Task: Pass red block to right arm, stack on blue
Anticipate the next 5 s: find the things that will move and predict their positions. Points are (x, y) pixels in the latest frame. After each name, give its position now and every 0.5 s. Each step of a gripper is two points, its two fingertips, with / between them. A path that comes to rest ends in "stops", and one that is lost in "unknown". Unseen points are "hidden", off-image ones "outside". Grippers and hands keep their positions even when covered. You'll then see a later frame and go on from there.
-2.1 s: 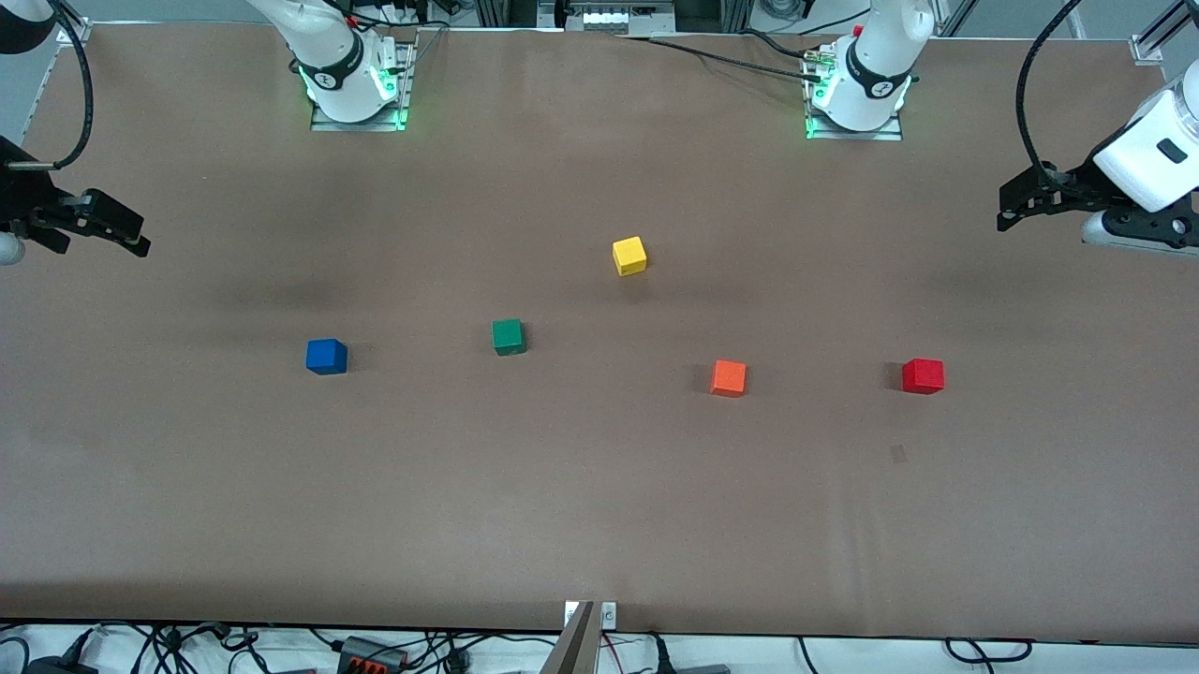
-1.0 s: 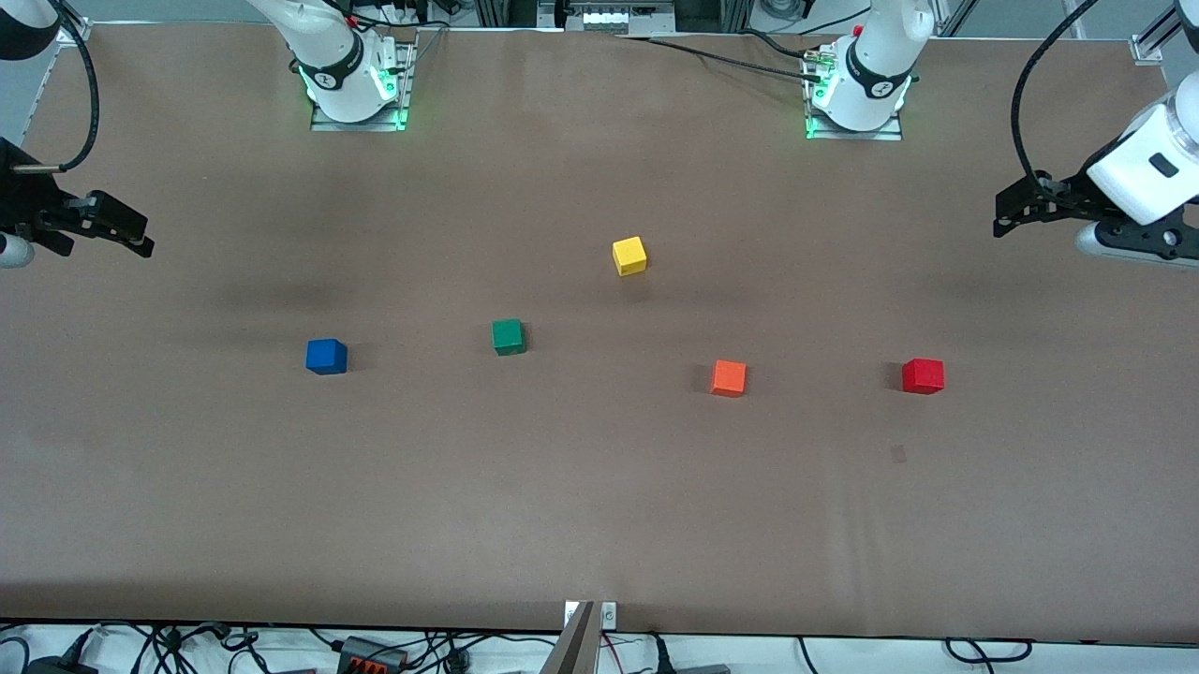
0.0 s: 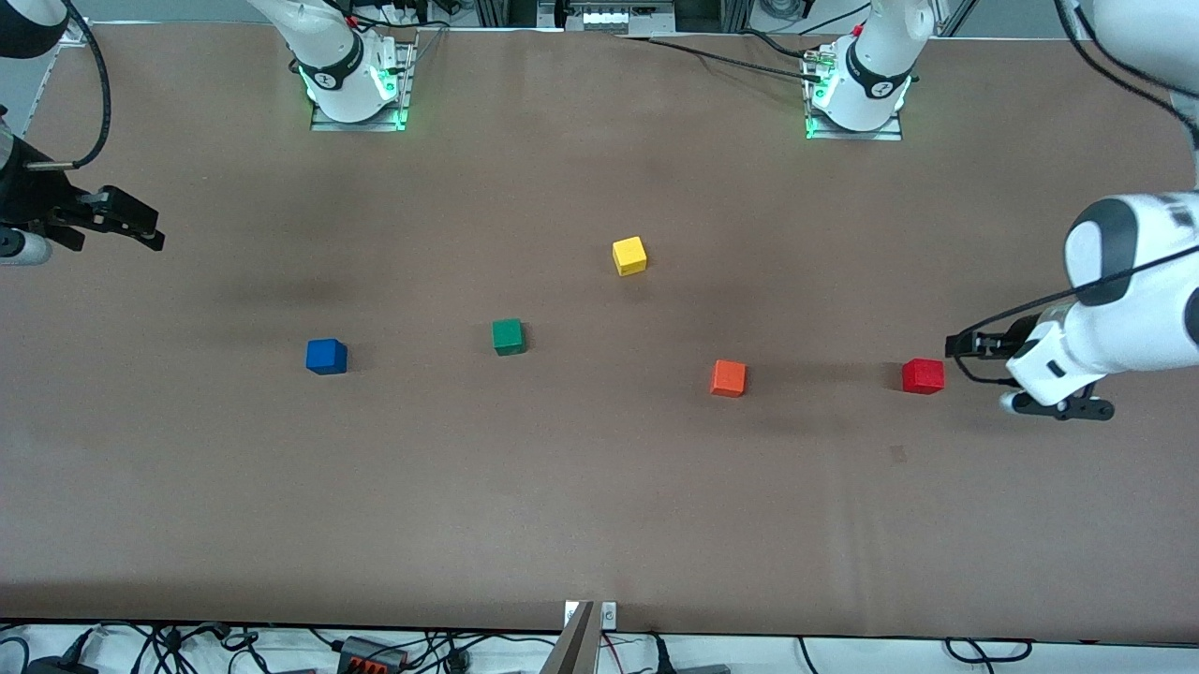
red block: (922, 376) (922, 376) (922, 376) (922, 376) (922, 376) (886, 374) (850, 372) (809, 368) (720, 353) (628, 345) (576, 337)
robot's left gripper: (948, 352)/(1004, 356) (913, 372)/(965, 377) (907, 374)/(956, 381) (902, 375)/(946, 382) (910, 377)/(938, 384) (933, 367)/(962, 382) (854, 355)/(875, 381) (805, 350)/(813, 388) (708, 338)/(711, 379) (618, 341)/(628, 383) (558, 315)/(568, 356)
robot's right gripper: (85, 245)/(158, 244) (108, 252)/(179, 250) (115, 249)/(186, 247) (119, 248)/(189, 245) (194, 257)/(251, 249) (341, 273)/(371, 263) (420, 275)/(439, 262) (446, 289)/(449, 270) (467, 300)/(458, 286) (504, 290)/(492, 280) (525, 309)/(516, 306)

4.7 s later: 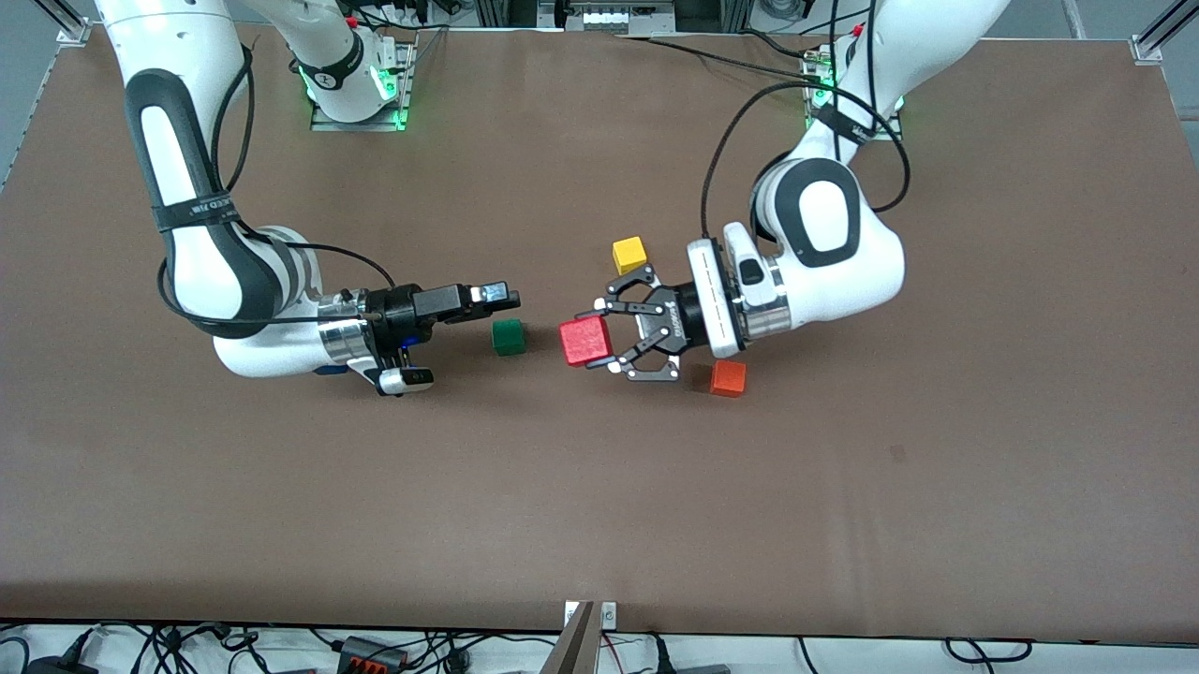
red block: (585, 341) (569, 333) (553, 326) (553, 326) (553, 326) (553, 326) (553, 326) (534, 330) (487, 332) (375, 345) (340, 347)
robot's left gripper: (577, 324)/(587, 365) (546, 307)/(556, 347) (545, 308)/(555, 348) (545, 309)/(556, 349) (545, 309)/(556, 349) (545, 310)/(556, 349) (545, 306)/(557, 352) (550, 293)/(567, 360) (583, 299)/(596, 371) (662, 296)/(663, 368) (693, 285)/(689, 352)
robot's right gripper: (520, 297)/(510, 289) (526, 314)/(518, 314) (538, 317)/(532, 319) (550, 311)/(544, 312) (561, 318)/(556, 318) (570, 319)/(566, 316) (570, 320)/(566, 316) (557, 325)/(555, 320) (487, 330)/(498, 320) (359, 346)/(384, 335) (295, 352)/(326, 345)

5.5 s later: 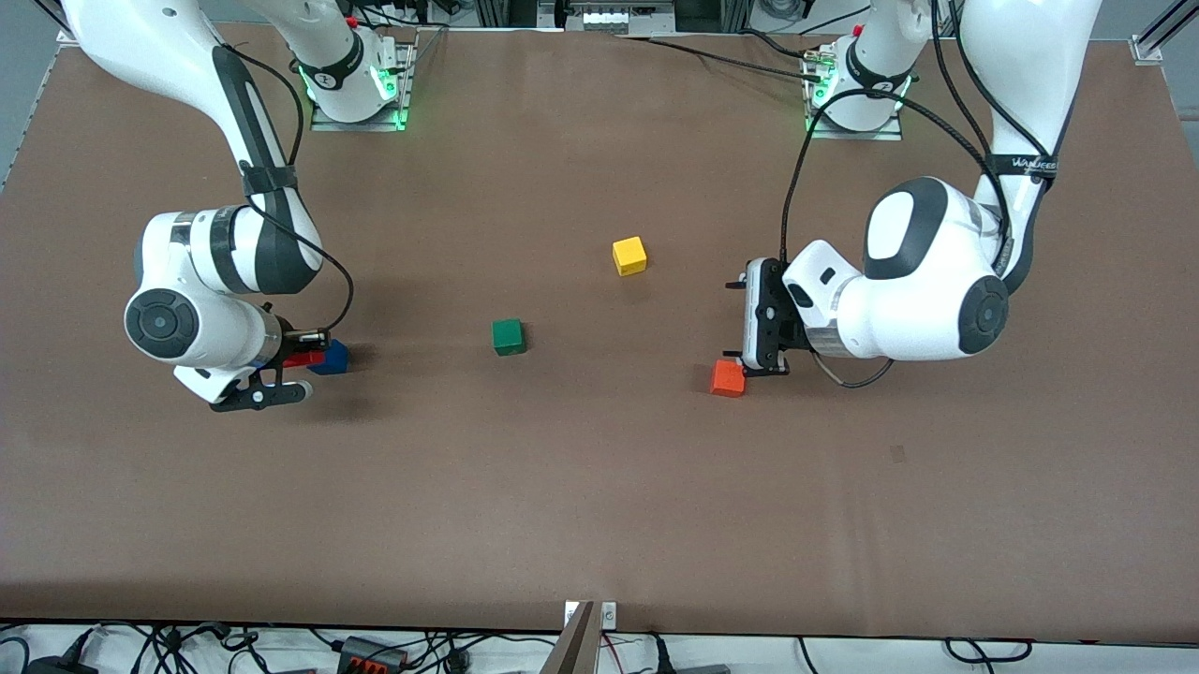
robot's left gripper: (730, 289)/(728, 350) (786, 308)/(805, 364) (824, 311)/(868, 350) (855, 308)/(916, 326) (961, 310)/(1033, 317) (984, 268)/(1062, 274) (987, 258)/(1065, 267) (983, 255)/(1060, 265) stops
robot's right gripper: (285, 349)/(318, 345) (290, 349)/(322, 347) (294, 350)/(326, 351) (296, 343)/(327, 344) (299, 340)/(330, 341) (297, 340)/(333, 342) (261, 333)/(317, 337) (205, 337)/(269, 343) (130, 331)/(203, 336) (66, 312)/(140, 320) (36, 291)/(115, 293)

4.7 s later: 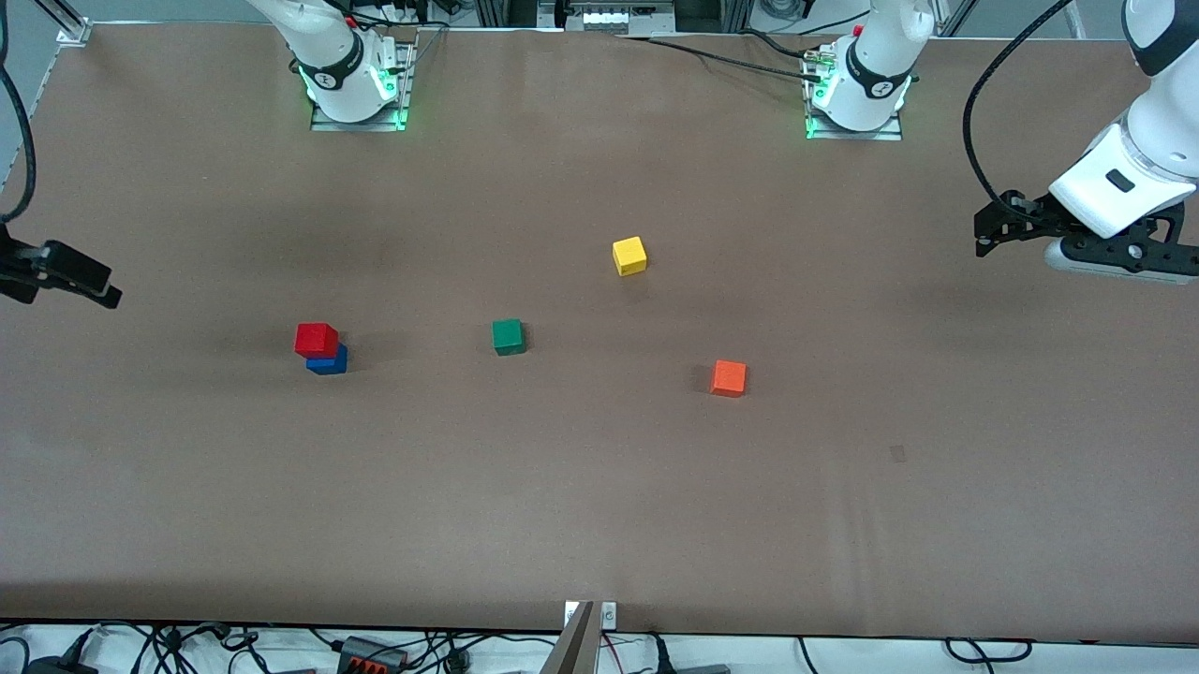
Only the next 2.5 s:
robot's right gripper: (39, 297)/(116, 302) (44, 289)/(121, 291) (61, 256)/(136, 258) stops

